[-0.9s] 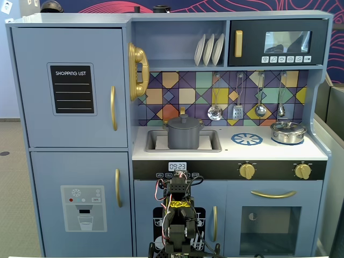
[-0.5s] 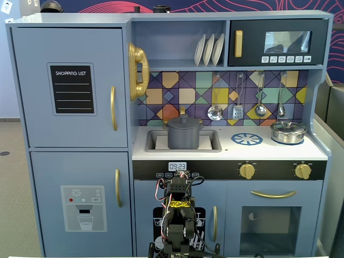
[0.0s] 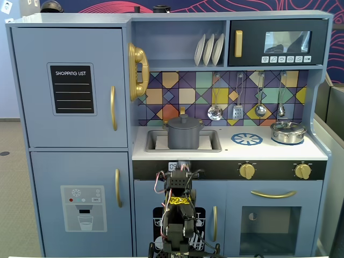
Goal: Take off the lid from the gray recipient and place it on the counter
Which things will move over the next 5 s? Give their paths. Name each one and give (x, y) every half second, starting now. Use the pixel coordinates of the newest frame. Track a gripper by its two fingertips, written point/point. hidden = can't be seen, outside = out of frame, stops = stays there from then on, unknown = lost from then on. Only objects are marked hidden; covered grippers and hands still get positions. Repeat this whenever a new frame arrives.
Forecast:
gray pot lid: (184, 122) (184, 122) (184, 122) (184, 122) (190, 119) (198, 115) (206, 111) (218, 121) (230, 134) (240, 146) (240, 146)
black robot gripper: (180, 181)/(185, 181) (177, 145)/(189, 145) (177, 122)/(191, 122) (179, 119)/(190, 119) (186, 115)/(195, 115) (194, 111)/(201, 111) (202, 107)/(208, 108) (214, 116)/(219, 118) (226, 129)/(232, 131) (236, 140)/(242, 142) (237, 139)/(250, 144)

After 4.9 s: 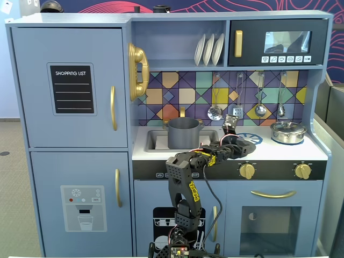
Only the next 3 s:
black robot gripper: (237, 140)/(250, 146) (236, 134)/(249, 138) (192, 139)/(203, 143) (178, 175)/(184, 176) (176, 189)/(181, 189) stops

